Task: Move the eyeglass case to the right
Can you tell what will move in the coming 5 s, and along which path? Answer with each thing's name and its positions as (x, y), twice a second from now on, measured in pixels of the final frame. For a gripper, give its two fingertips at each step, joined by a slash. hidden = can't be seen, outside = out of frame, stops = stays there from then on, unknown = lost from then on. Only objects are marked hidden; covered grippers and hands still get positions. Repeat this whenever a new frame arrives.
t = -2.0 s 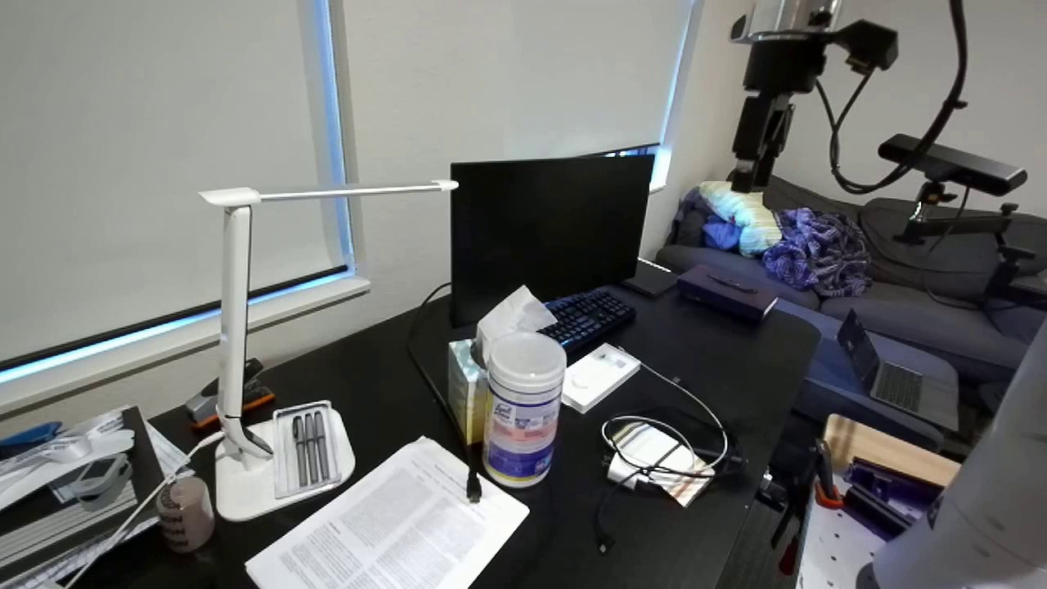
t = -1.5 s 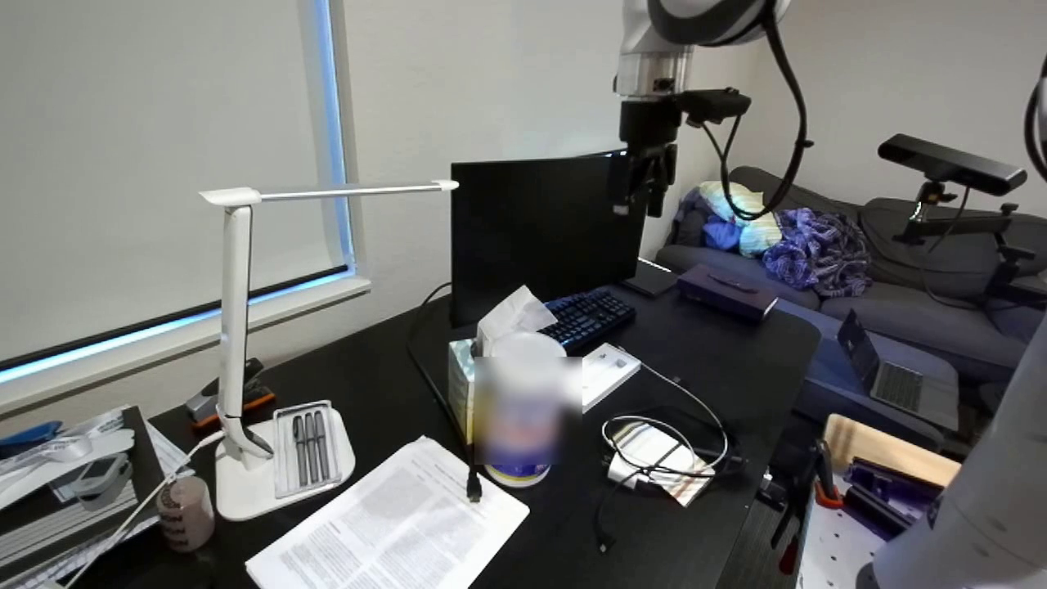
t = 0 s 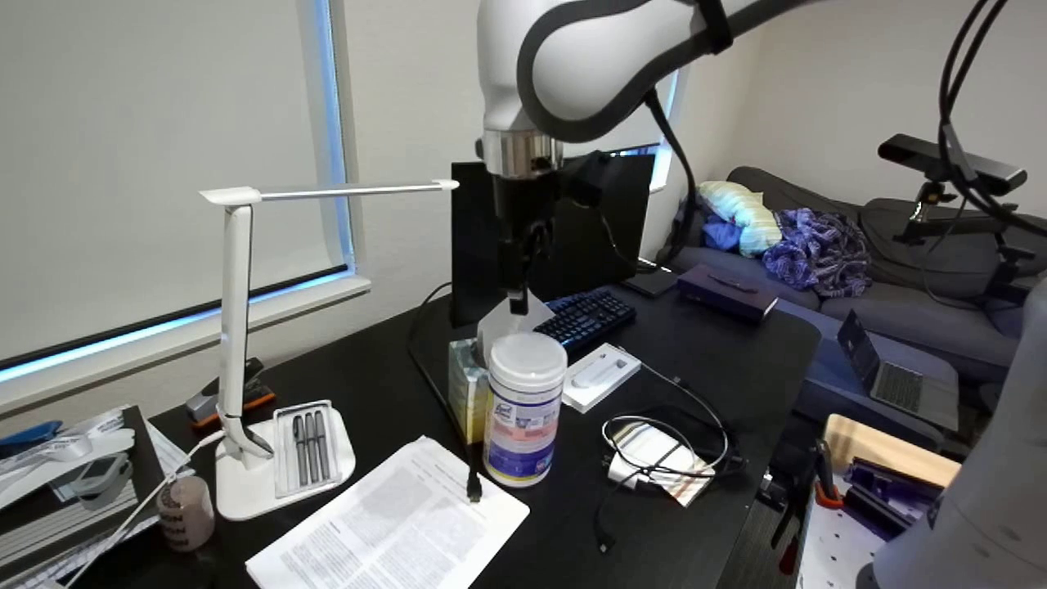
gripper: (541, 281)/(520, 312) (502, 303)/(487, 345) (463, 351)/(445, 405) (315, 466)/(246, 547) (252, 496)/(163, 575) (251, 492)/(162, 570) (250, 493)/(145, 552) (267, 490)/(165, 535) (251, 561)/outside (242, 564)/(140, 577) (219, 579)/(131, 565)

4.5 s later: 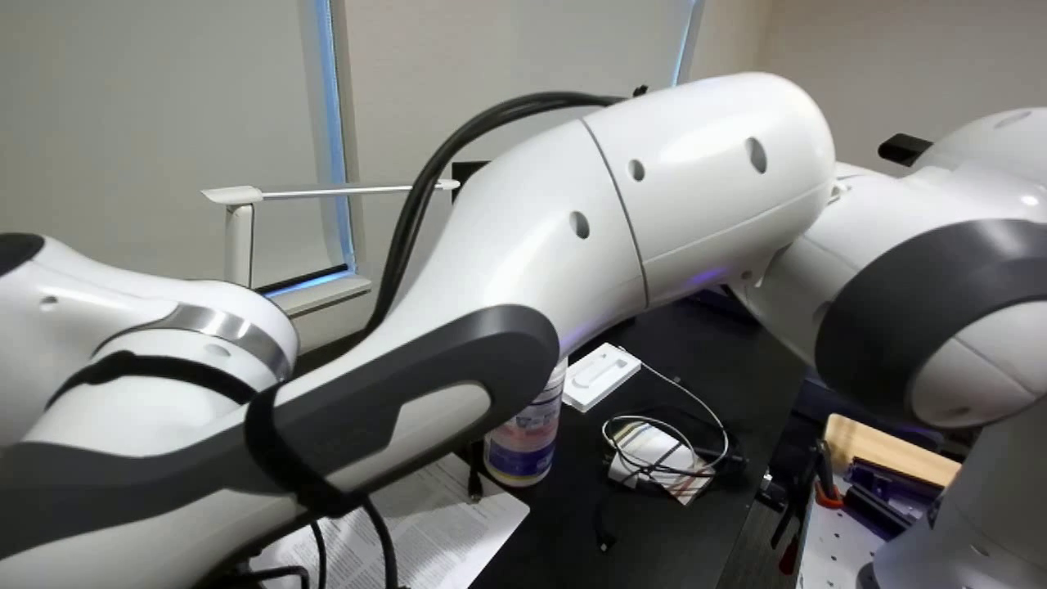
gripper: (240, 564)/(139, 574) (217, 583)/(129, 568) outside outside outside outside outside/(137, 586) outside outside outside outside

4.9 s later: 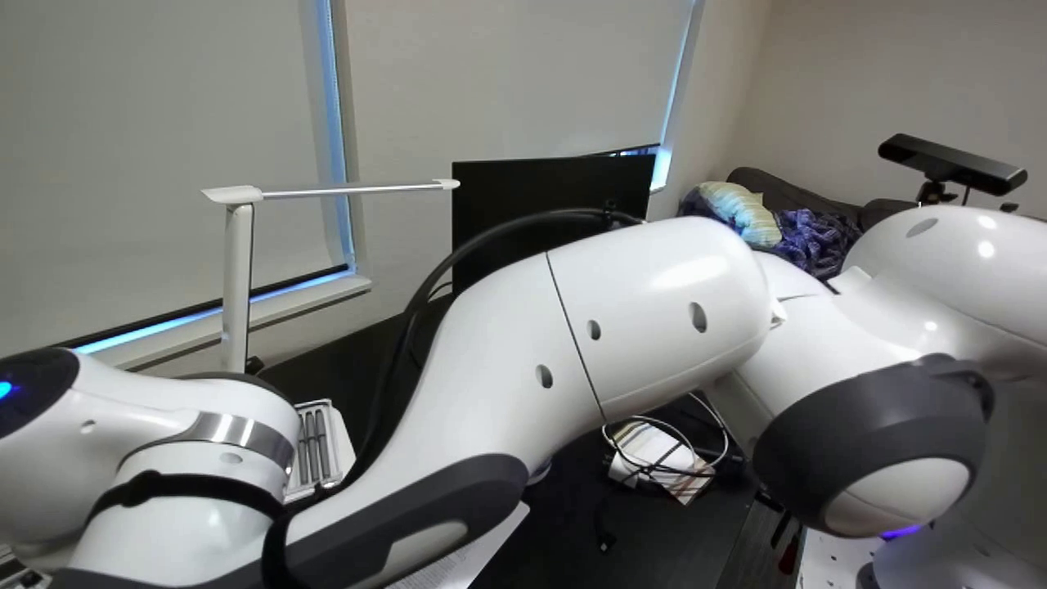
gripper: outside outside outside outside outside outside outside outside (254, 562)/(173, 577) (228, 570)/(126, 586) outside

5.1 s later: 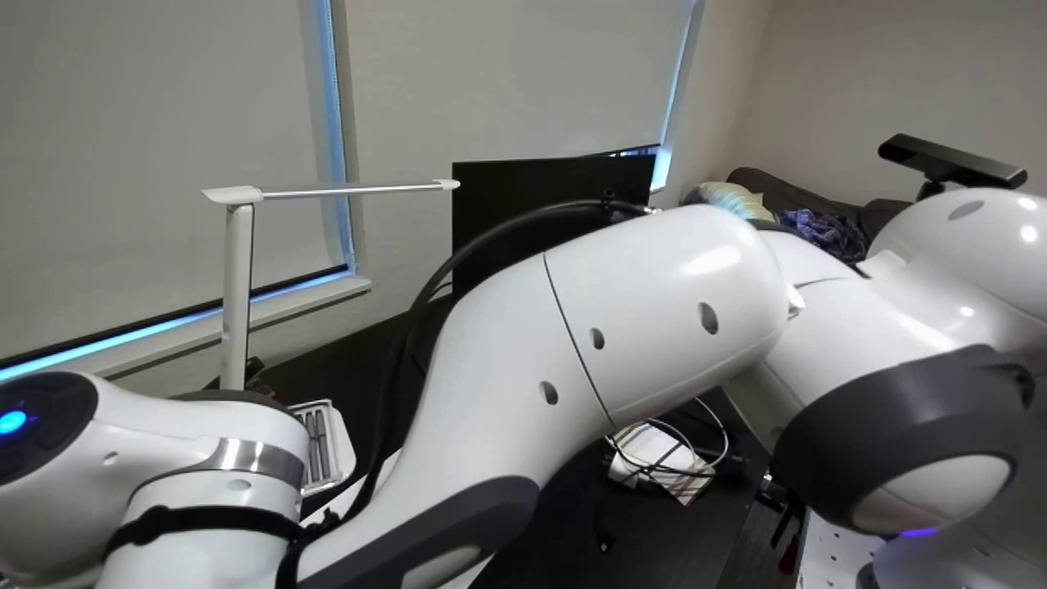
gripper: outside outside outside outside outside outside outside outside (227, 579)/(154, 582) (251, 556)/(190, 542) (256, 561)/(195, 548)

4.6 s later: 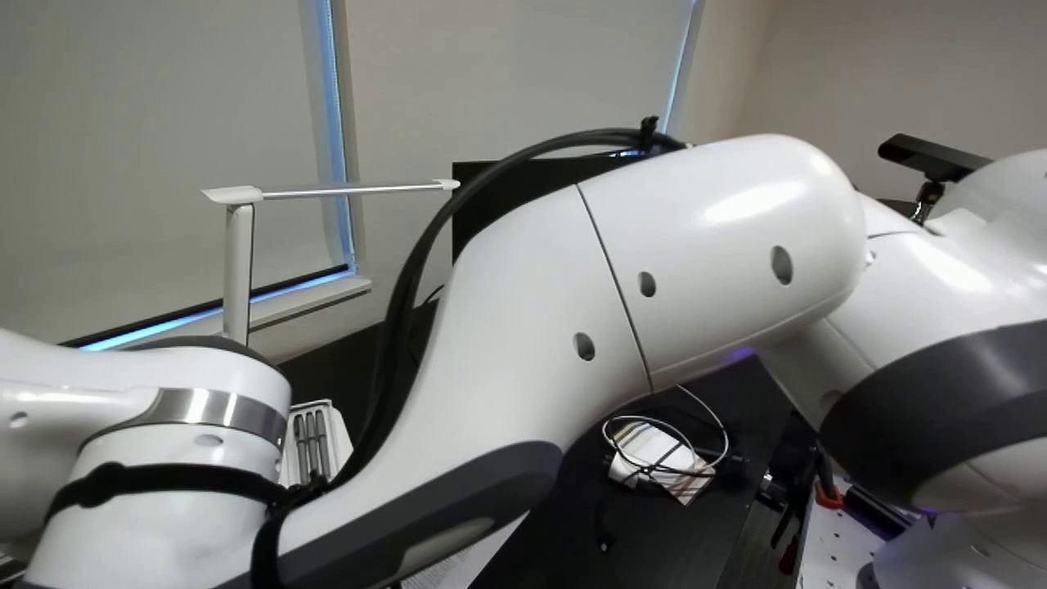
black eyeglass case: hidden hidden hidden hidden hidden (335, 513) (376, 493) (432, 505) (509, 519) (559, 545) (653, 506)
gripper: (253, 558)/(191, 544) (258, 560)/(198, 547) (290, 544)/(245, 513) (328, 525)/(298, 483) (344, 536)/(312, 495) (389, 485)/(340, 464) (411, 483)/(358, 468) (464, 482)/(401, 490) (515, 473)/(453, 489) (568, 516)/(508, 545) (655, 477)/(603, 495)

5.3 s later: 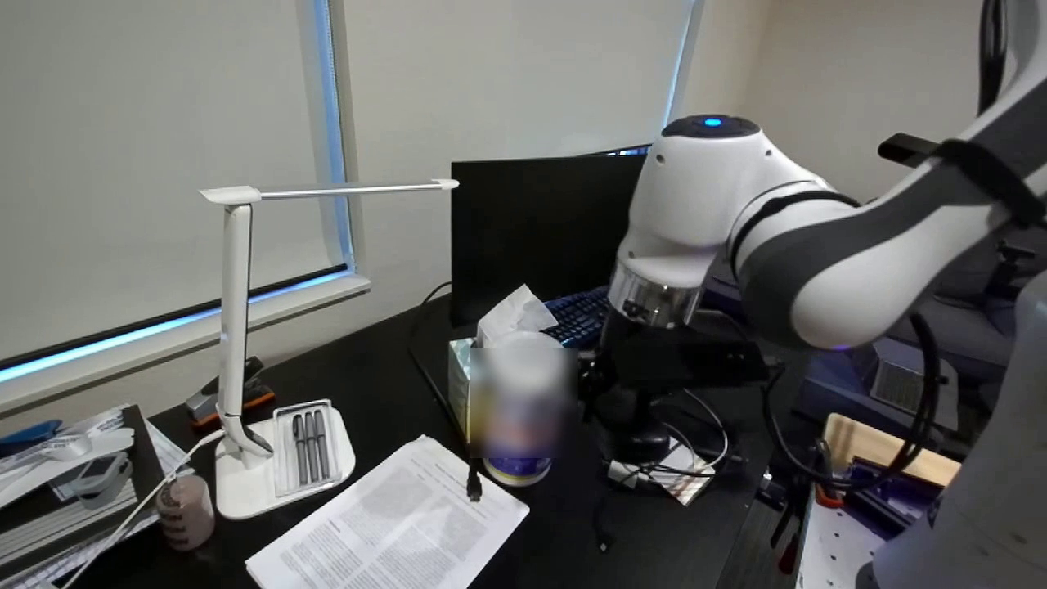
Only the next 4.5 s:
black eyeglass case: (631, 424) (641, 355) (659, 324) (669, 306) (677, 290) (672, 291) (661, 301) (653, 310) (654, 317) (656, 326)
gripper: (635, 414)/(584, 416) (661, 366)/(616, 356) (678, 339)/(638, 324) (677, 332)/(640, 315) (696, 302)/(669, 285) (693, 303)/(666, 287) (680, 311)/(655, 296) (665, 322)/(640, 311) (666, 324)/(641, 313) (667, 333)/(643, 323)

